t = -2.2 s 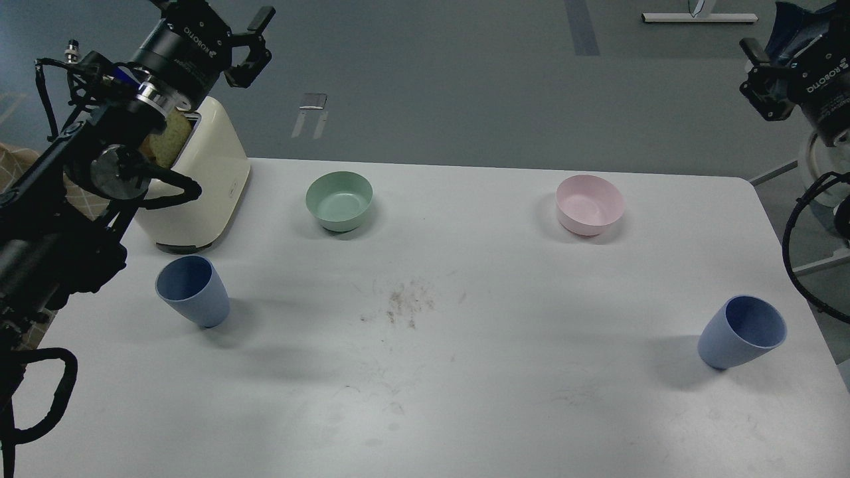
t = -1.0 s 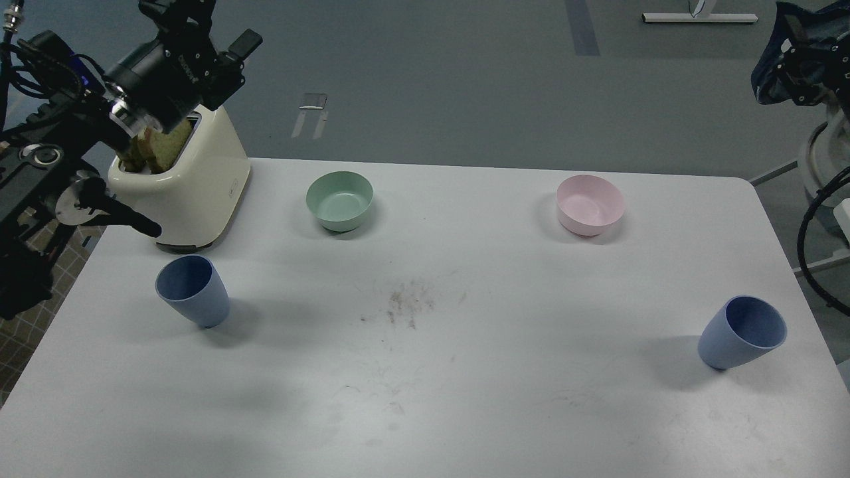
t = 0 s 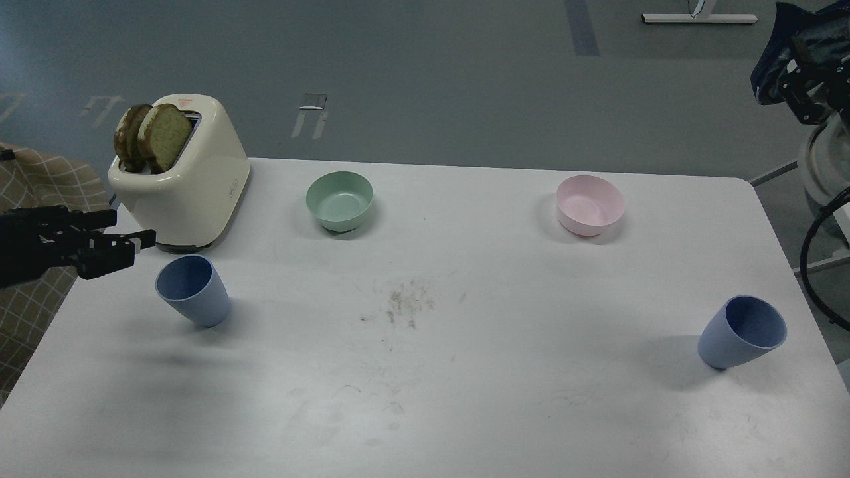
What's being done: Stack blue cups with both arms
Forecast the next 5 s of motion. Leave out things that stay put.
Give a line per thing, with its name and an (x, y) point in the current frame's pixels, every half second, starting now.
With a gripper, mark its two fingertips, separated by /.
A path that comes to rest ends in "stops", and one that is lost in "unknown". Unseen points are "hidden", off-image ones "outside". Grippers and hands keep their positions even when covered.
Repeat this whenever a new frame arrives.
blue cup: (194, 291) (194, 291) (194, 291) (208, 262) (326, 204) (424, 258) (436, 275) stops
robot's left gripper: (152, 235)/(116, 216) (174, 258)/(144, 248) (174, 265)/(174, 265) (179, 250)/(179, 250) (310, 171)/(310, 171) (416, 225)/(416, 225) (432, 244)/(431, 243) (453, 224)/(423, 197) outside outside/(209, 17) (183, 1)/(230, 55)
robot's right gripper: outside/(797, 35) outside/(796, 39) outside/(801, 41) outside/(803, 46) outside/(825, 69) outside outside outside outside outside (774, 200)/(822, 211)

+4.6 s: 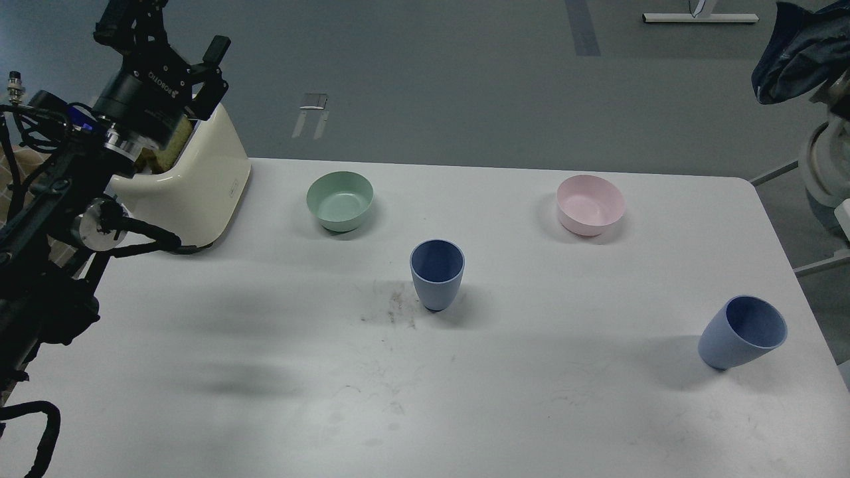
blue cup: (741, 332) (741, 332) (741, 332) (741, 332) (737, 332) (740, 275) (672, 161) (530, 159) (452, 211) (439, 230) (442, 241)
robot's left gripper: outside/(219, 35) outside/(234, 50) outside/(241, 45) outside/(241, 48) outside/(242, 46) outside/(242, 45) outside/(242, 42) stops
robot's right gripper: (840, 107)/outside (772, 234)/(825, 240) (771, 299)/(825, 298) (766, 309)/(798, 310) (755, 321)/(765, 321) (763, 305)/(763, 305) (763, 101)/(763, 101) (498, 138)/(498, 138) (473, 196)/(473, 196) (455, 206)/(455, 206) (460, 218)/(461, 218)

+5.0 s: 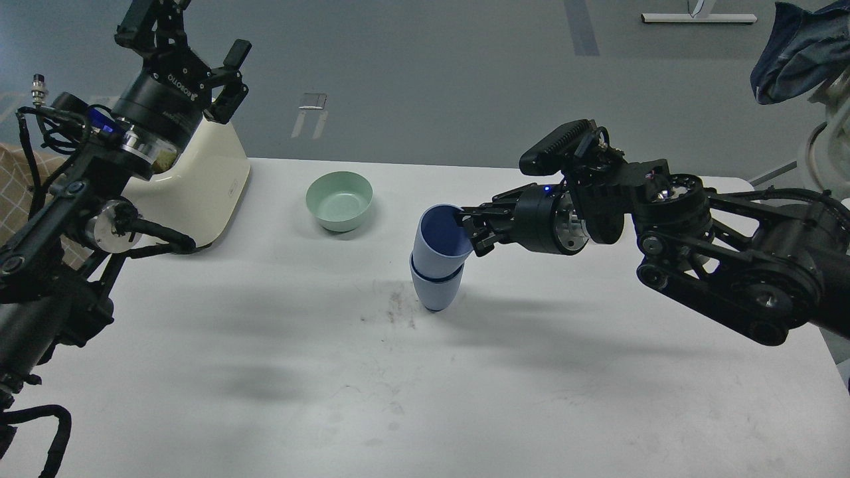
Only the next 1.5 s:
robot's right gripper: (460, 219)/(461, 218) (449, 229)/(471, 213) (459, 80)/(512, 68) outside

